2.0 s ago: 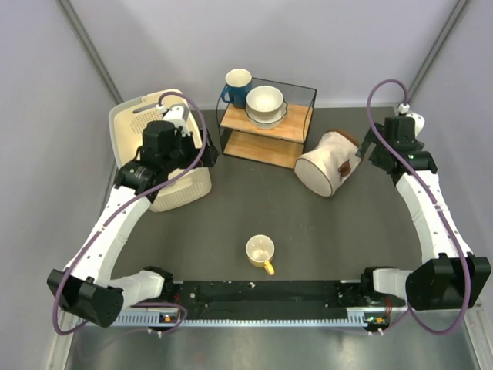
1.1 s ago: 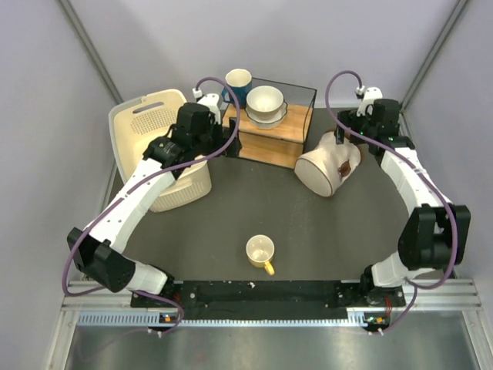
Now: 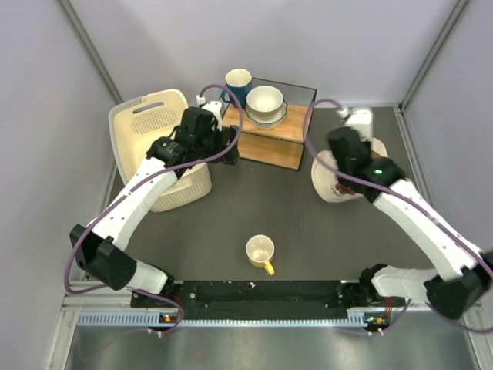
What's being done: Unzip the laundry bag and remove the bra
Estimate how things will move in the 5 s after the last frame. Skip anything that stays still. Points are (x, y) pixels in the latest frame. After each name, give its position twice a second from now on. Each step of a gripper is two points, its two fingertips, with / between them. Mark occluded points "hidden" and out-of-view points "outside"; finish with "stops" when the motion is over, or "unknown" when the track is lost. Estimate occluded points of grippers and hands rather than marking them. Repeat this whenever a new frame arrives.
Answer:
cream zippered laundry bag with brown strap: (347, 171) (328, 183) (329, 183) (324, 183) (312, 194) (305, 207) (302, 209) (296, 213) (289, 197) (285, 204) (289, 203)
robot's left gripper: (210, 152)/(237, 155) (204, 157)/(231, 160) (226, 163)/(251, 169) (244, 168)/(267, 174) (274, 175)/(289, 179) (285, 180)/(297, 181) (278, 186)/(278, 186) (261, 200)/(281, 196) (231, 177)/(250, 176) (252, 190)/(267, 190) (270, 186)/(270, 186)
robot's right gripper: (359, 154)/(359, 154) (294, 169)/(322, 160) (357, 164)/(384, 175) (349, 179)/(349, 179) (335, 187)/(335, 187) (325, 194)/(328, 195) (329, 193)/(346, 203) (312, 207)/(318, 212) (302, 190)/(302, 190) (298, 197)/(300, 197) (311, 200)/(329, 203)

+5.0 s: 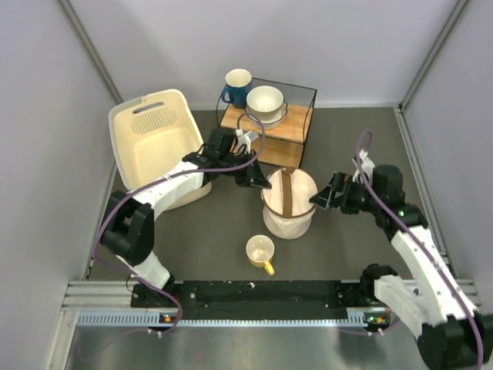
cream zippered laundry bag with brown strap: (289, 203) (293, 213) (286, 198) (274, 205) (274, 207) (285, 203) (291, 199) stops
robot's left gripper: (270, 186)/(270, 186) (266, 211)/(278, 205) (235, 192)/(252, 184) (253, 197)/(257, 196) (258, 201)/(258, 201) (270, 201)/(270, 200) (279, 199)/(280, 198) (256, 199)/(267, 196) (272, 226)/(279, 229) (276, 216)/(281, 219) (273, 210)/(280, 214)
robot's right gripper: (310, 199)/(329, 202) (309, 212)/(316, 220) (295, 194)/(295, 194) (285, 195)/(286, 195) (306, 184)/(324, 187) (301, 201)/(313, 216) (298, 201)/(303, 210) (300, 202)/(300, 202) (299, 201)/(299, 201) stops

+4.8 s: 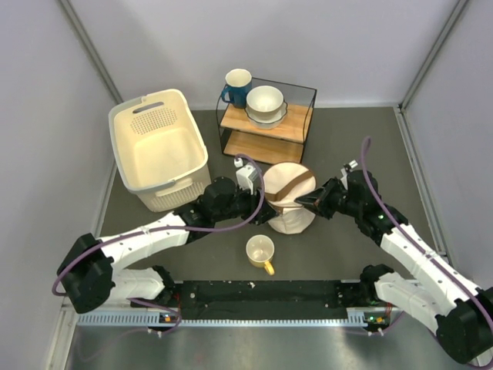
robot's left gripper: (270, 209)/(278, 213) (280, 214)/(282, 215) (272, 206)/(272, 206) (261, 205)/(268, 209) (253, 200)/(267, 205) (269, 217)/(279, 222) (280, 216)/(289, 221) (286, 219)/(294, 223) (284, 207)/(293, 212) (284, 204)/(293, 208) (285, 204)/(292, 208)
robot's right gripper: (297, 200)/(297, 200) (298, 198)/(298, 198) (302, 201)/(302, 201) (301, 197)/(304, 200) (315, 191)/(329, 203) (300, 201)/(307, 212) (302, 198)/(302, 199) (301, 196)/(301, 196) (302, 194)/(302, 194) stops

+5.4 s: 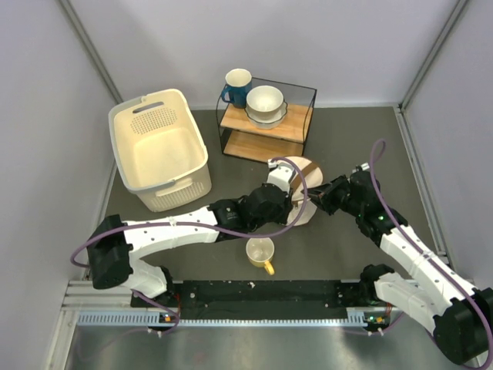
cream zippered laundry bag with brown strap: (297, 191) (297, 191) (295, 193) (293, 195) (290, 197) (292, 200) (293, 199) (296, 202) (299, 208) (295, 207) (291, 205)
robot's left gripper: (287, 204)/(291, 206) (288, 205)/(288, 205) (274, 198)/(274, 198) (265, 199)/(265, 199) (278, 217)/(278, 217) (284, 222)/(284, 222) (270, 203)/(270, 203) (273, 208)/(273, 208) (291, 233)/(291, 233) (287, 229)/(287, 229) (261, 205)/(261, 205)
robot's right gripper: (303, 192)/(303, 192) (303, 191)/(303, 192) (304, 194)/(304, 194) (304, 190)/(307, 191) (315, 196)/(328, 212) (297, 209)/(299, 213) (309, 203)/(309, 203) (310, 191)/(327, 203) (309, 210)/(319, 228) (302, 210)/(302, 210) (303, 204)/(303, 204)

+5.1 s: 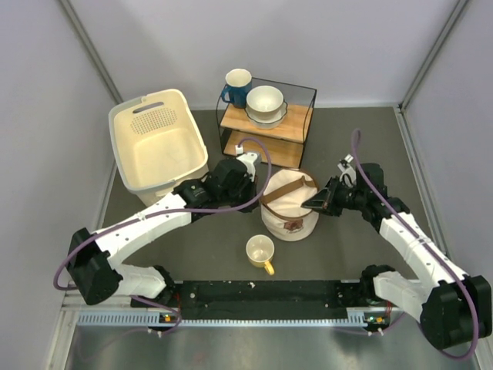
robot's left gripper: (258, 204)/(258, 204) (258, 200)/(258, 200) (260, 205)/(260, 205) (273, 233)/(273, 233) (265, 221)/(265, 221) (263, 204)/(263, 204) (269, 192)/(269, 192) (268, 193)/(268, 193) (251, 186)/(268, 194) (258, 178)/(277, 194) (282, 195)/(300, 222)
robot's right gripper: (304, 205)/(304, 205) (307, 209)/(307, 209) (307, 205)/(325, 212) (301, 218)/(311, 226) (303, 219)/(304, 219) (305, 216)/(306, 217) (316, 195)/(327, 198) (316, 199)/(326, 202) (320, 196)/(320, 196) (312, 188)/(312, 188) (308, 184)/(308, 184)

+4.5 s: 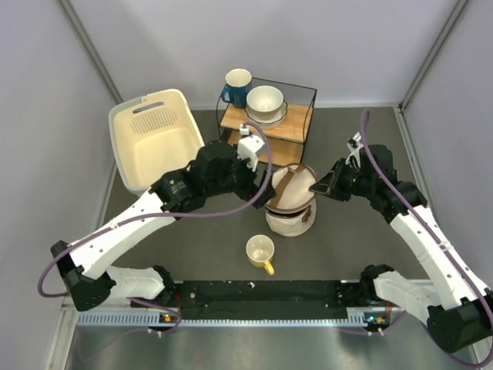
cream zippered laundry bag with brown strap: (291, 200) (291, 198) (292, 196) (292, 188) (293, 182) (293, 189) (292, 202) stops
black bra: (287, 205) (289, 203) (290, 202) (288, 196) (285, 193) (285, 199) (282, 206) (281, 207) (281, 207) (258, 180) (216, 134)
robot's left gripper: (257, 177)/(277, 193) (282, 195)/(300, 222) (282, 193)/(282, 194) (284, 169)/(284, 169) (287, 175)/(287, 175) (282, 154)/(286, 166) (259, 152)/(273, 158) (270, 191)/(286, 203) (281, 210)/(281, 210) (286, 179)/(286, 179) (260, 139)/(260, 139)
robot's right gripper: (312, 188)/(312, 188) (308, 184)/(308, 184) (304, 172)/(320, 185) (321, 160)/(345, 153) (307, 165)/(322, 140) (307, 156)/(307, 156) (323, 167)/(324, 167) (328, 171)/(328, 171) (330, 171)/(330, 171) (334, 177)/(335, 177) (335, 177)/(335, 177)

